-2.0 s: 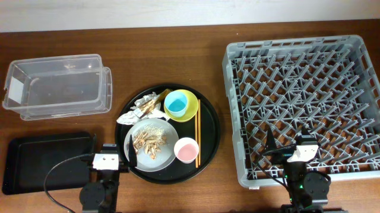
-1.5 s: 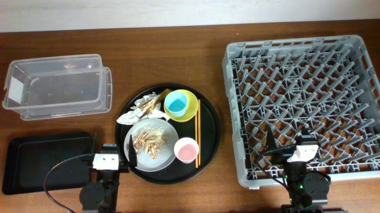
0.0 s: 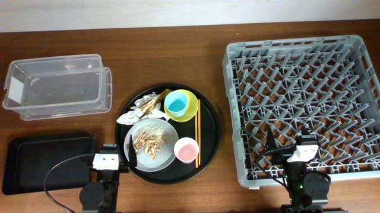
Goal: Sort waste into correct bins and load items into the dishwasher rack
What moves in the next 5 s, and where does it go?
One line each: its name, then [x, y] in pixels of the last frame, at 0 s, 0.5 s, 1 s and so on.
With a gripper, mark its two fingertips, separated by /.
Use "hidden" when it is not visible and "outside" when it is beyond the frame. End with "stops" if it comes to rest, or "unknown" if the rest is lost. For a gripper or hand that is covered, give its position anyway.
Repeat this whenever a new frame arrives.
gold wrapper: [152, 103] [152, 103] [152, 103] [152, 103] [153, 103] [152, 100] [150, 93] [148, 86] [100, 80] hidden [53, 94]
robot's left gripper: [96, 135]/[130, 135] [153, 147]/[173, 182] [117, 119]/[149, 133] [112, 95]/[142, 101] [130, 93]/[146, 95] [142, 106]/[155, 108] [146, 109]/[152, 110] [146, 104]/[147, 104] [105, 89]/[105, 89] [56, 112]/[66, 84] [104, 103]/[119, 92]

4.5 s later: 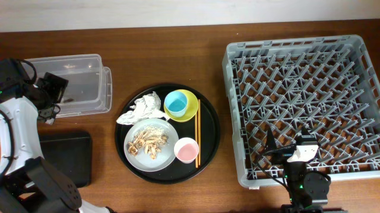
gold wrapper: hidden [53, 94] [53, 94] [53, 94] [53, 94] [53, 94] hidden hidden hidden [46, 90] [46, 90]
crumpled white napkin: [143, 110] [143, 110] [144, 110] [144, 109] [139, 108] [132, 105] hidden hidden [71, 93] stops
robot's left gripper: [56, 112]/[66, 84] [104, 103]/[119, 92] [130, 108]/[145, 106] [134, 114]/[136, 114] [130, 108]/[130, 108] [128, 105]/[128, 105] [92, 78]/[92, 78] [52, 83]/[52, 82] [44, 95]/[58, 72] [72, 150]/[95, 123] [126, 147]/[136, 143]

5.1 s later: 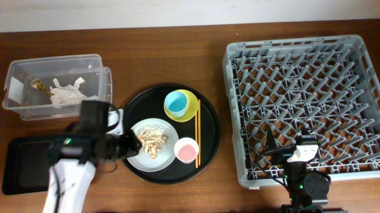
robot's left gripper: [131, 147]/[140, 144] [149, 135]/[157, 133] [158, 135]/[167, 134] [139, 119]/[148, 116] [127, 123]/[139, 117] [123, 127]/[146, 116] [72, 137]/[93, 113] [68, 140]/[89, 115] stops
robot's right gripper: [270, 128]/[301, 127] [270, 128]/[301, 127] [270, 128]/[301, 127] [270, 128]/[301, 127] [270, 128]/[301, 127] [270, 128]/[301, 127] [270, 128]/[301, 127] [250, 143]/[268, 125] [267, 124]/[288, 111] [206, 132]/[231, 114] [159, 164]/[180, 145]

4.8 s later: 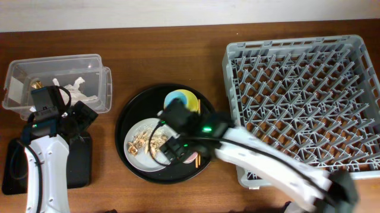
pink cup: [186, 150] [184, 152] [182, 154] [205, 116] [234, 98] [264, 81] [282, 71] [284, 73] [292, 82] [291, 86] [291, 86]
robot's right gripper: [169, 153]/[192, 132] [166, 162]/[180, 151] [174, 158]/[174, 157] [212, 95]/[212, 94] [295, 64]/[295, 64] [289, 60]/[289, 60] [291, 66]/[291, 66] [293, 69]/[294, 71] [330, 71]/[331, 75] [240, 59]/[252, 59] [154, 106]/[164, 98]

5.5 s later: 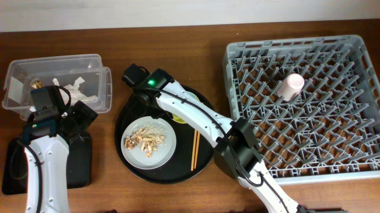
blue cup: hidden [178, 104] [178, 104] hidden [280, 49] [288, 68] [295, 89] [290, 94] [288, 99] [298, 111] [302, 115]
robot's right gripper: [160, 109]/[170, 101] [163, 96]/[175, 90] [165, 112]/[173, 108] [174, 101]/[174, 101] [264, 38]/[264, 38] [297, 57]/[297, 57] [303, 87]/[303, 87] [302, 87]/[302, 87] [297, 95]/[297, 95] [322, 99]/[323, 102] [306, 88]/[312, 91]

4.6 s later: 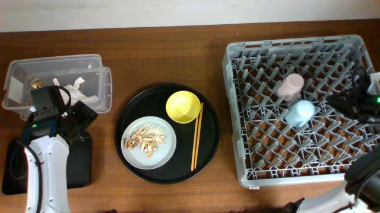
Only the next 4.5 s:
yellow bowl: [183, 107] [183, 107] [183, 107] [183, 107] [183, 102] [201, 86] [281, 58] [302, 55] [306, 58] [310, 59]
robot's right gripper: [328, 98]/[330, 101] [280, 86]/[287, 88] [168, 101]/[186, 91] [163, 111]/[172, 107] [168, 112]/[171, 111] [191, 69]/[191, 69] [288, 43]/[288, 43] [311, 44]/[311, 44] [317, 38]/[317, 38] [321, 45]/[321, 47]

